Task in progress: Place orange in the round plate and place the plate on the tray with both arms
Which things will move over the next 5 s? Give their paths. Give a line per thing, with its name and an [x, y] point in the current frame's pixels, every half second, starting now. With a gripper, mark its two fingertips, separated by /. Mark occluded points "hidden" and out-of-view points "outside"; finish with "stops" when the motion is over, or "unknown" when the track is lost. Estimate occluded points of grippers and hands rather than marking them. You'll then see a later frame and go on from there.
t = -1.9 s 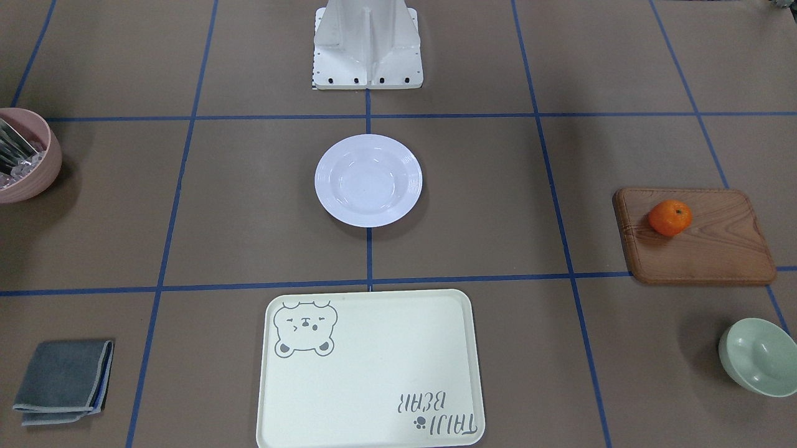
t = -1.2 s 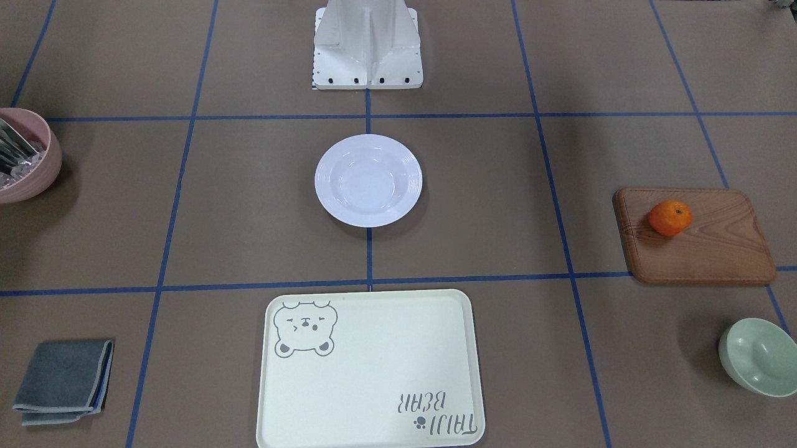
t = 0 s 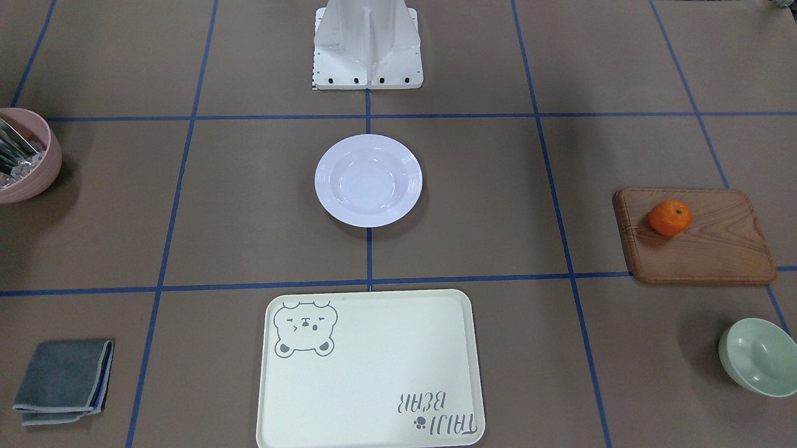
robot's left gripper: outside outside outside outside outside/[772, 192] [757, 204]/[711, 205] [714, 208]/[672, 209] [705, 211]/[663, 211] [701, 224]/[660, 224] [697, 226]/[657, 225] [691, 223]/[651, 222]

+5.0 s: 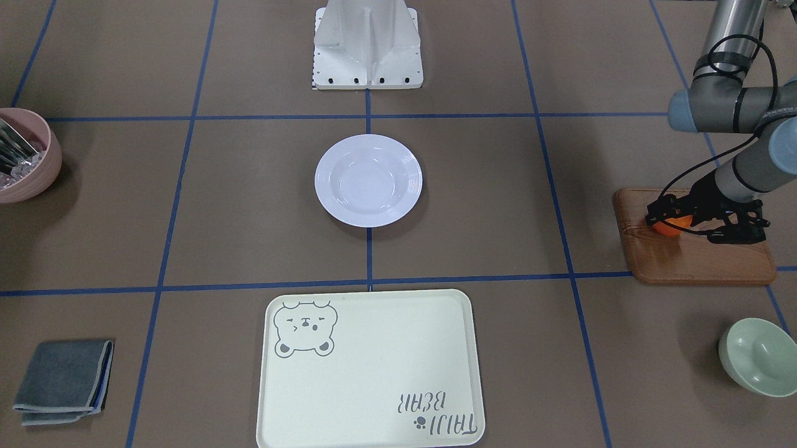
orange: [670, 218] [668, 217] [639, 218] [606, 220] [539, 209] [456, 193] [373, 177] [367, 175] stops
robot's left gripper: [691, 223]/[651, 222] [687, 215]/[650, 214] [682, 210]/[651, 208] [649, 215]/[615, 215] [502, 190]/[469, 196] [405, 166]/[373, 172] [390, 171]/[359, 176] [390, 173]/[350, 177] [414, 177]/[371, 176] [518, 211]/[472, 215] [658, 242]/[604, 245]
robot's right gripper: outside outside outside outside outside outside outside outside outside [58, 194]/[13, 201] [167, 183]/[131, 191]

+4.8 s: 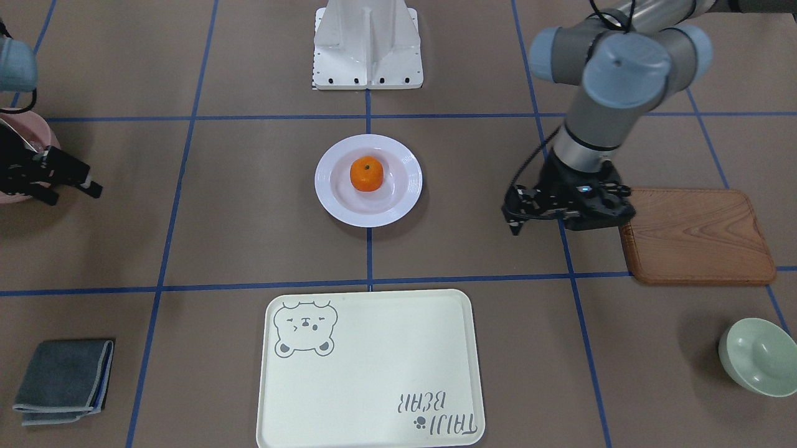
robot's left gripper: [610, 236]/[559, 240] [700, 244]/[644, 248] [727, 247]/[671, 253] [735, 247]/[679, 254] [740, 248]/[684, 256] [742, 249]/[686, 257] stops
robot's right gripper: [135, 188]/[97, 195] [229, 174]/[196, 182] [277, 164]/[248, 175] [314, 163]/[286, 176] [331, 164]/[303, 177] [340, 168]/[312, 180] [345, 170]/[317, 182] [347, 174]/[321, 186] [352, 174]/[326, 186] stops

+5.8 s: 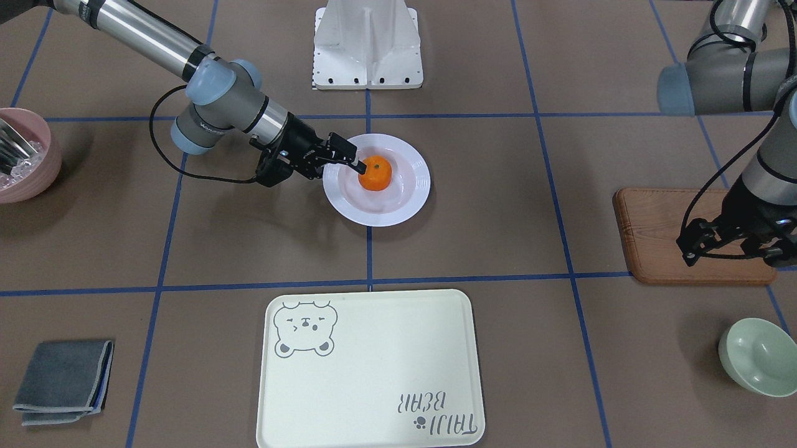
orange: [375, 173] [391, 174] [406, 175] [415, 198] [421, 227] [422, 263] [410, 315] [397, 367] [388, 404] [386, 401] [384, 399]
white round plate: [376, 179] [387, 180] [398, 181] [405, 197] [412, 217] [414, 246] [402, 296] [391, 346] [382, 382] stops
robot's left gripper: [744, 252]/[689, 261] [744, 252]/[689, 261] [744, 252]/[689, 261] [745, 253]/[690, 262] [747, 254]/[691, 263] [746, 255]/[691, 264] [747, 255]/[691, 265] [747, 257]/[692, 267] [754, 260]/[698, 271] stops
robot's right gripper: [366, 174]/[341, 185] [373, 172]/[352, 180] [370, 178]/[365, 180] [372, 177]/[370, 178] [378, 184]/[377, 185] [378, 239]/[377, 240] [368, 321]/[366, 320] [358, 353]/[356, 352] [349, 359]/[346, 357] [319, 332]/[291, 322] [234, 286]/[187, 278]

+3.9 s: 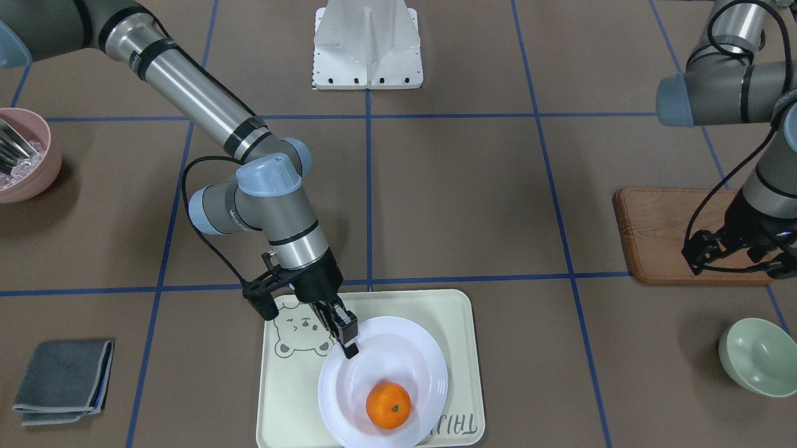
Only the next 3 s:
robot's left gripper: [750, 258]/[695, 269] [756, 262]/[700, 273] [756, 263]/[700, 273] [760, 259]/[703, 267] outside/[770, 235] outside outside
robot's right gripper: [351, 358]/[349, 357] [332, 346]/[315, 338] [264, 296]/[220, 287] [124, 253]/[66, 249] outside outside outside

